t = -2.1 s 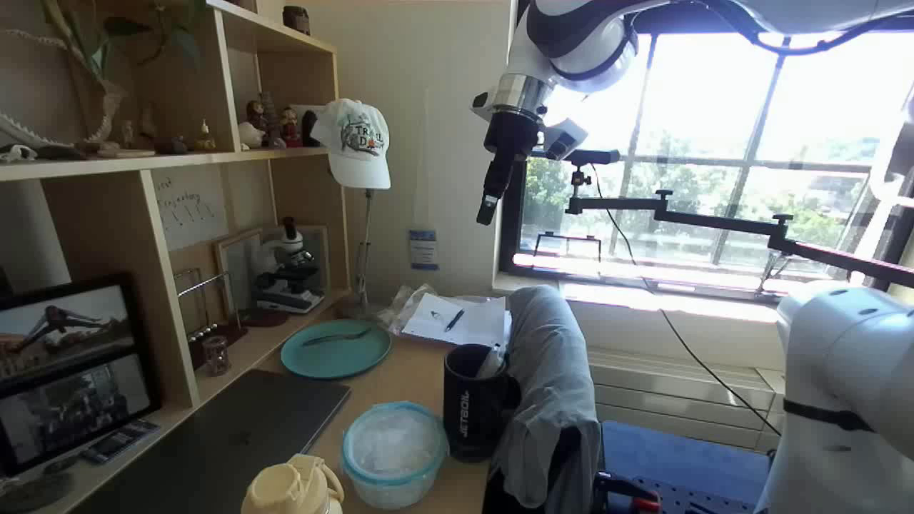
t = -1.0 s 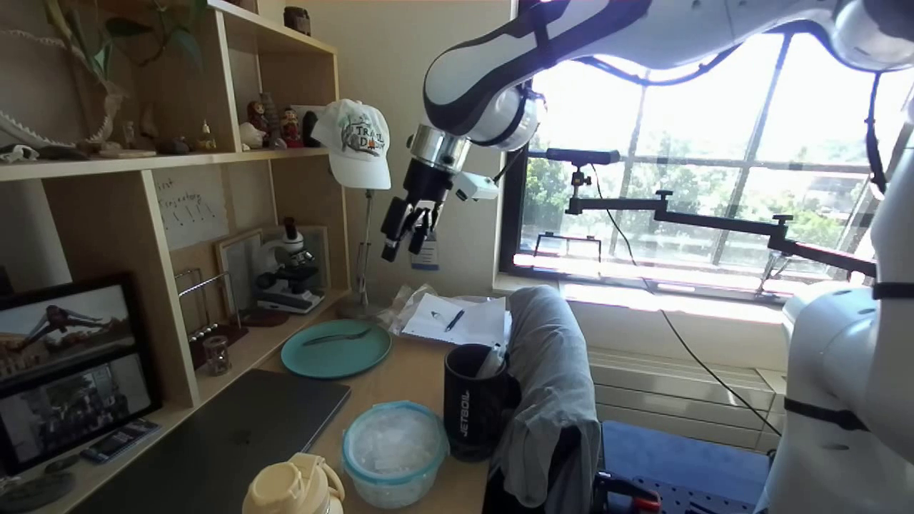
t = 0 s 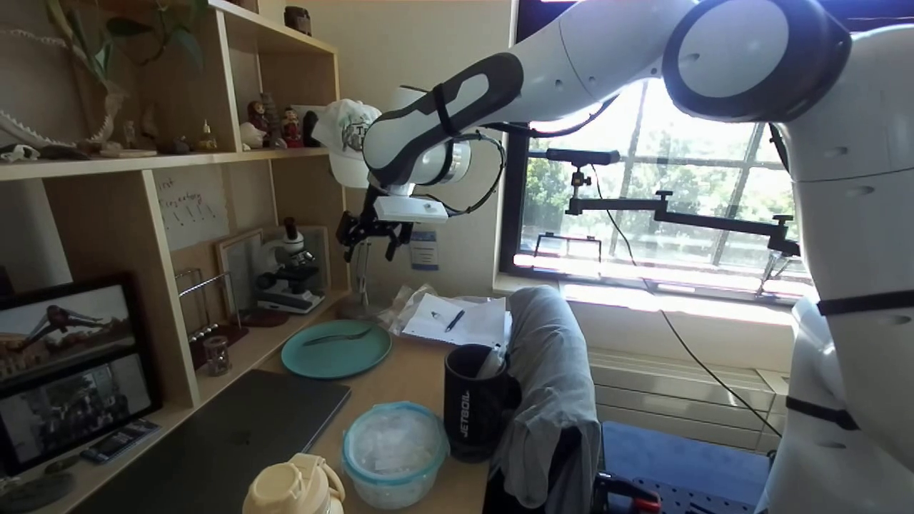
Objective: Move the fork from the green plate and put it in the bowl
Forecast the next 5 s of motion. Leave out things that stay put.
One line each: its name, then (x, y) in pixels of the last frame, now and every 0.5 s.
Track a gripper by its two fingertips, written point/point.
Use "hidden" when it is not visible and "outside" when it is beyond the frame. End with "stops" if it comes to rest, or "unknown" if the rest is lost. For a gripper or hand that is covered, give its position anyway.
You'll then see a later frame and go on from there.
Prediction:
gripper: (386, 258)/(348, 259) (389, 285)/(350, 284) (374, 314)/(337, 308) (362, 315)/(331, 303) (362, 329)/(337, 313) (359, 334)/(340, 317) (361, 340)/(343, 321) (364, 342)/(347, 322) (364, 344)/(348, 324) (365, 348)/(349, 329) (366, 353)/(350, 334)

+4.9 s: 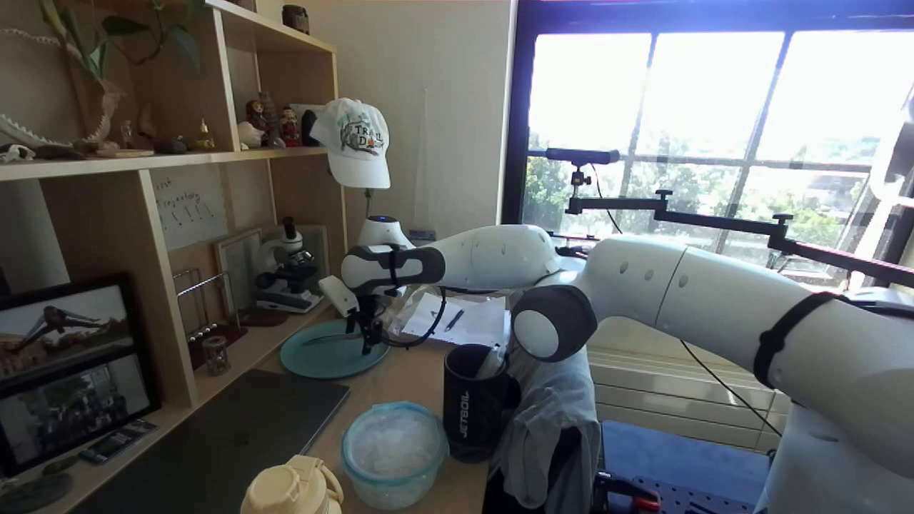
gripper: (366, 352)/(350, 333) (366, 353)/(350, 334) (366, 351)/(350, 331) (364, 341)/(349, 320) (362, 336)/(347, 315) (359, 353)/(344, 332) (360, 355)/(344, 334) (373, 363)/(355, 346) (378, 365)/(360, 350) (375, 353)/(360, 336) (374, 353)/(360, 336)

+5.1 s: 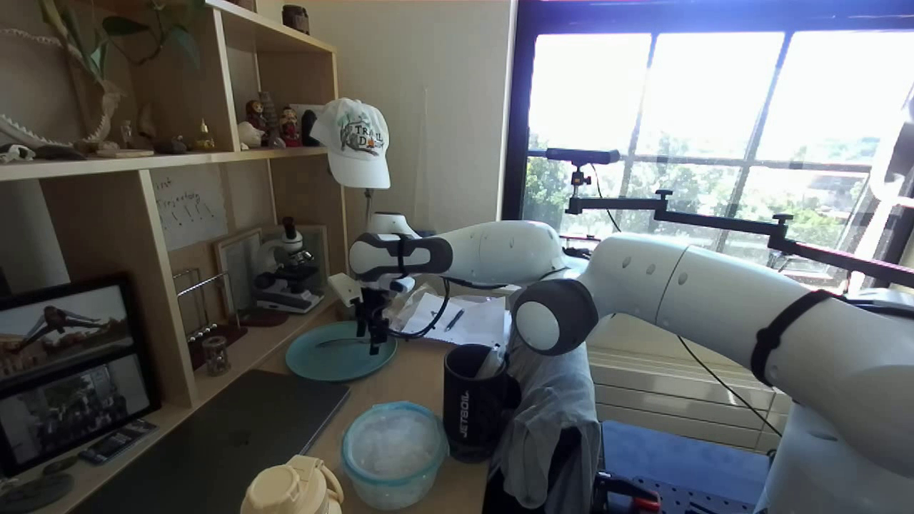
metal fork: (348, 341) (348, 342) (347, 343) (346, 345) (345, 345) (343, 346) (339, 350) (327, 345) (310, 338) (293, 342) (278, 360)
gripper: (374, 353)/(361, 337) (374, 355)/(367, 337) (371, 353)/(367, 341) (368, 356)/(368, 355) (367, 354)/(365, 348) (365, 351)/(362, 344) (364, 351)/(364, 351) (352, 344)/(351, 343) (336, 333)/(336, 332) (321, 332)/(320, 331) (304, 344)/(302, 344)

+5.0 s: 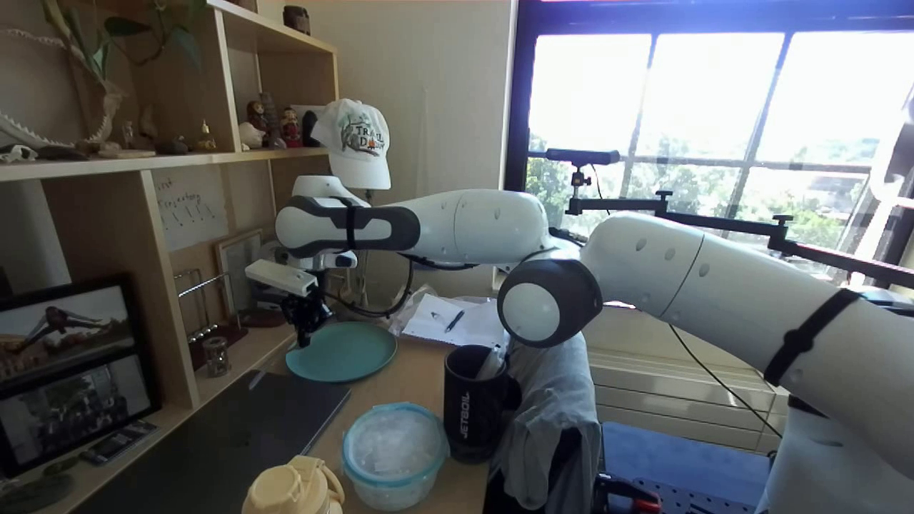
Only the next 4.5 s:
metal fork: (278, 360) (254, 378) (237, 398) (201, 440) (176, 473) (159, 498) hidden hidden hidden hidden
gripper: (304, 344)/(302, 344) (279, 359)/(277, 359) (260, 377)/(259, 376) (227, 412)/(225, 412) (199, 439)/(196, 439) (182, 472)/(179, 472) (147, 507)/(143, 508) (142, 513)/outside (171, 506)/outside (193, 485)/(113, 504)

